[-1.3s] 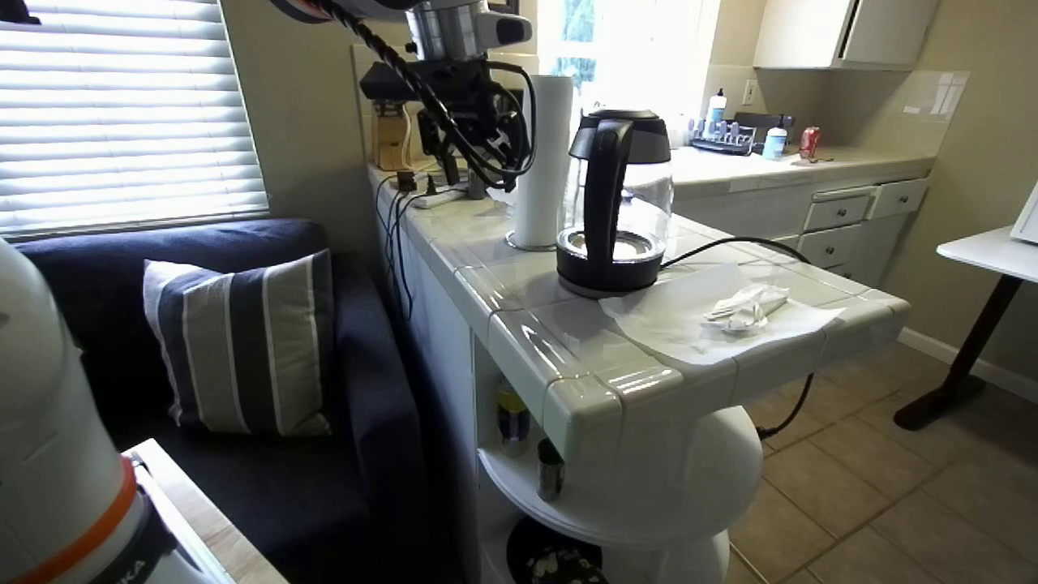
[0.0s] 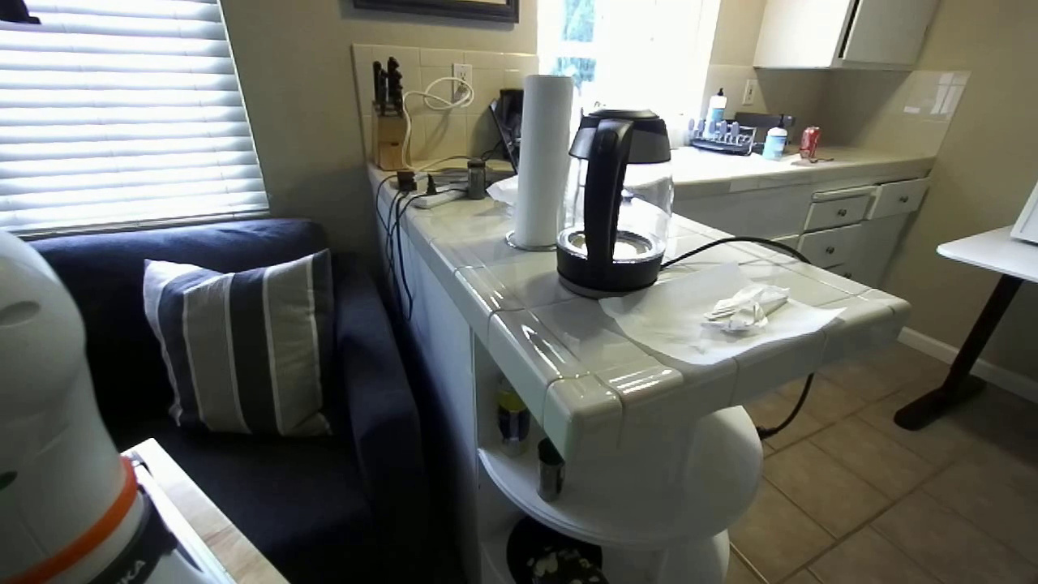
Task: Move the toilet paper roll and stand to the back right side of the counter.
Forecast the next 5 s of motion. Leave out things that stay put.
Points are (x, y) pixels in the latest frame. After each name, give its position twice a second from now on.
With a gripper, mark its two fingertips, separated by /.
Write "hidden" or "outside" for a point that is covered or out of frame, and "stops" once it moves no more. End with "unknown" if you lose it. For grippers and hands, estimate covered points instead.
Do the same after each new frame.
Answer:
gripper: outside outside outside (570, 7)/(524, 13) (549, 41)/(533, 42) (548, 62)/(537, 62) (550, 68)/(543, 67) (549, 75)/(544, 74) (549, 77)/(544, 76) (549, 77)/(545, 77) (541, 78)/(535, 77)

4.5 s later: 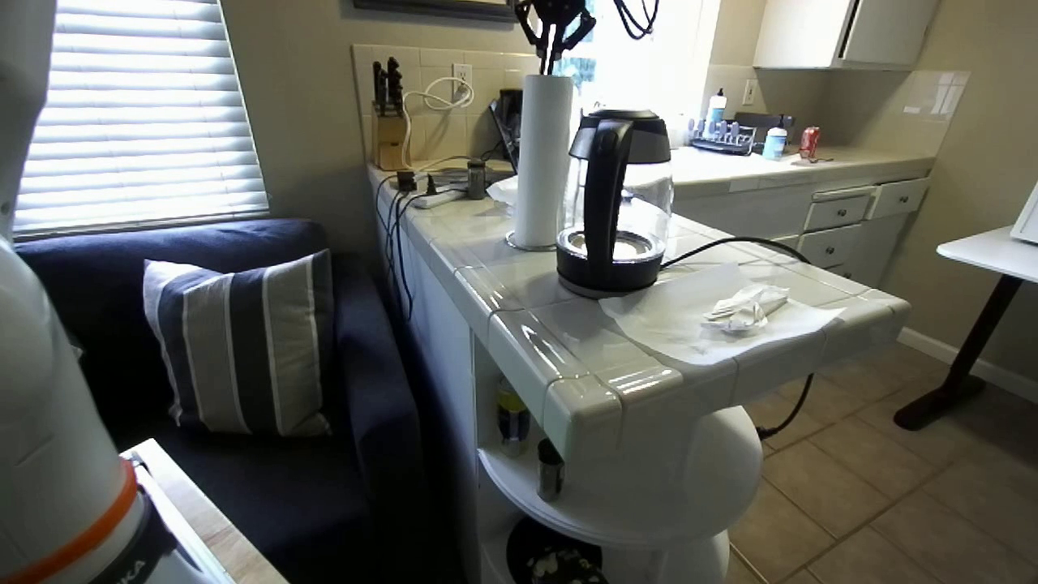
white paper towel roll with metal stand: (542, 164) (537, 164) (537, 164) (537, 164) (537, 164) (538, 164) (539, 164) (537, 152) (553, 121) (577, 81) (611, 39)
gripper: (549, 77)/(545, 77) (541, 78)/(535, 77) (547, 79)/(535, 77) (547, 82)/(537, 80) (547, 92)/(535, 91) (545, 94)/(537, 92) (544, 93)/(540, 93) (544, 86)/(541, 86) (551, 43)/(548, 43) outside outside

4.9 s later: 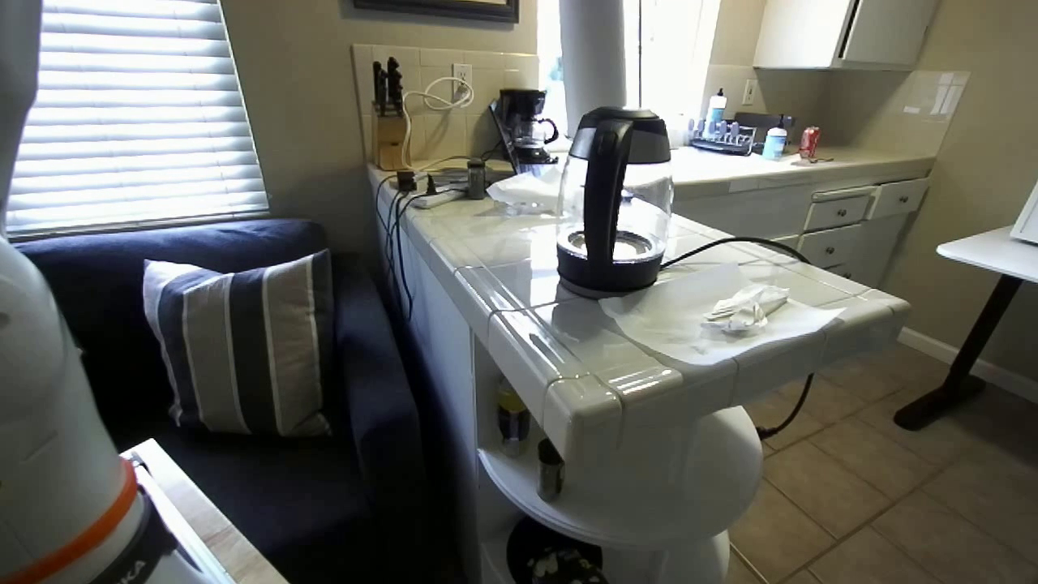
white paper towel roll with metal stand: (595, 52) (656, 8) (735, 3) (732, 13) (752, 57) (790, 114) (824, 135) (834, 147) (816, 164) (814, 171) (808, 178)
gripper: outside outside outside outside outside (818, 21)/(812, 22) (849, 34)/(844, 35) (856, 50)/(852, 51) (827, 76)/(823, 76) (825, 84)/(821, 84) (818, 93)/(814, 93)

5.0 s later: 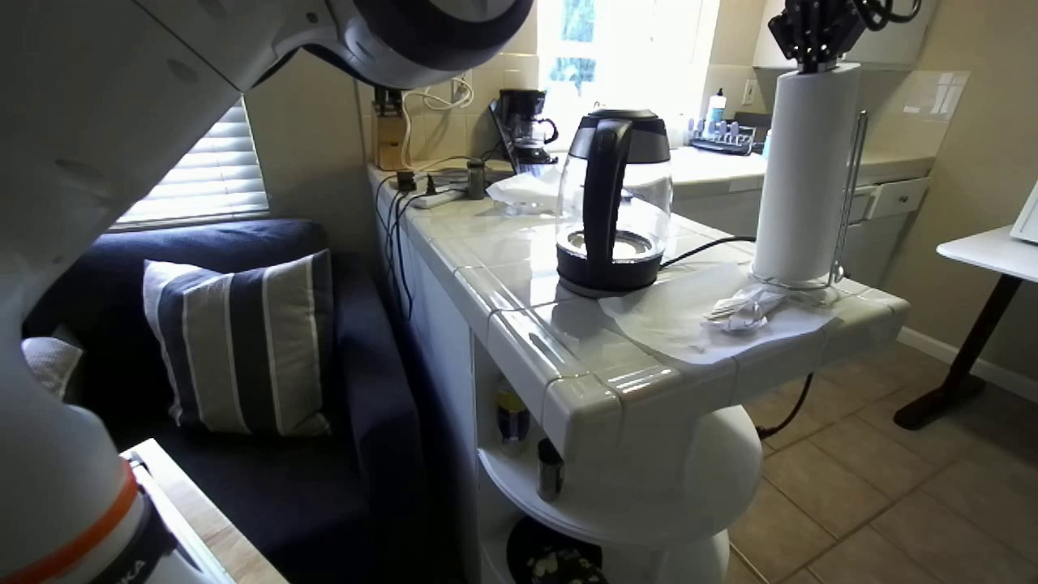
white paper towel roll with metal stand: (808, 178) (791, 184) (769, 188) (751, 193) stops
flat white paper sheet: (714, 315) (707, 321) (690, 337) (670, 349) stops
crumpled white wrapper: (744, 308) (737, 311) (716, 322) (694, 329) stops
gripper: (818, 93)/(814, 93) (806, 98)/(802, 98) (780, 100)/(776, 100) (773, 102)/(769, 102) (772, 102)/(766, 102) (772, 102)/(766, 102) (771, 102)/(767, 102) (772, 102)/(768, 102) (776, 94)/(772, 94) (781, 80)/(773, 81) (781, 65)/(779, 65)

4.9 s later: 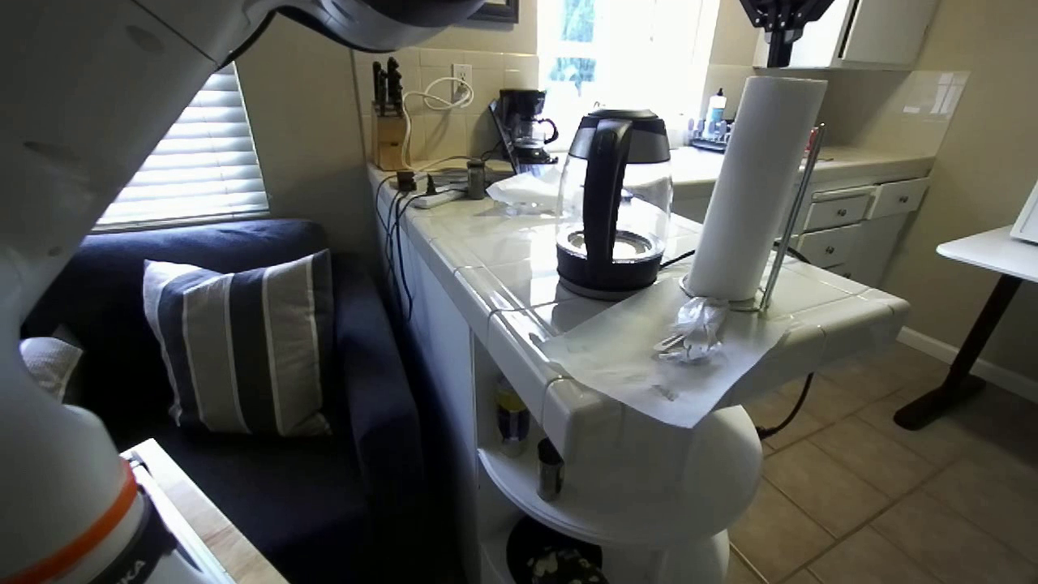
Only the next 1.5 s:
gripper: (780, 68)/(778, 68) (773, 21)/(770, 21) outside outside

